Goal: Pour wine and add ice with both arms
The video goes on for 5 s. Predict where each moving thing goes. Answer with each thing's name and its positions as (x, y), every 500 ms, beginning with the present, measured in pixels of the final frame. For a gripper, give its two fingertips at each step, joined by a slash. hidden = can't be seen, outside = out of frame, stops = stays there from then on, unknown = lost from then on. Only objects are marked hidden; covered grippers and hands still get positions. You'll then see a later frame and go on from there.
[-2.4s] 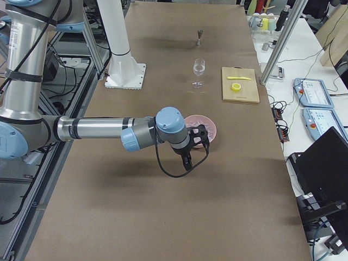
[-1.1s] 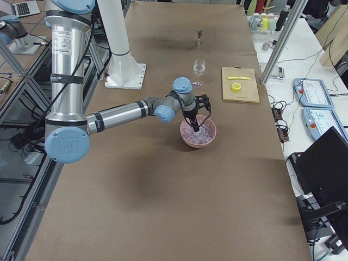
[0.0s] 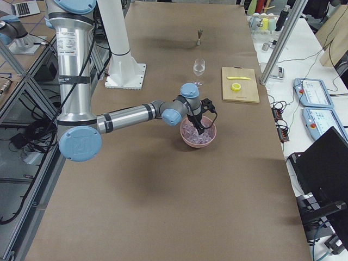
clear ice cube: (202, 133) (202, 133) (204, 117) (207, 100) (209, 83) (205, 70) (200, 58) (199, 58) (199, 59) (199, 62) (199, 69)
robot's right gripper: (196, 127)/(201, 135) (199, 130)/(201, 134) (201, 129)/(203, 133) (207, 116)/(208, 119) (210, 82)/(211, 86) (206, 59)/(205, 63) (201, 53)/(200, 57) (198, 56)/(198, 59) stops

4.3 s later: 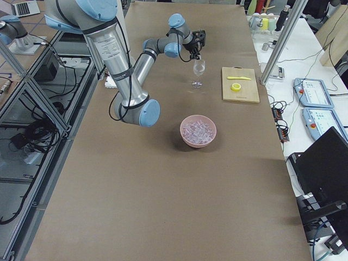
clear ice cube: (199, 59) (199, 66) stops
robot's right gripper: (199, 57)/(199, 60) (199, 57)/(199, 61) (199, 53)/(199, 64) (201, 53)/(201, 65) (211, 67)/(212, 78) (214, 101)/(218, 112) (205, 149)/(212, 164) (175, 186)/(179, 206) (178, 184)/(181, 204) (183, 174)/(184, 193) (184, 170)/(186, 189)

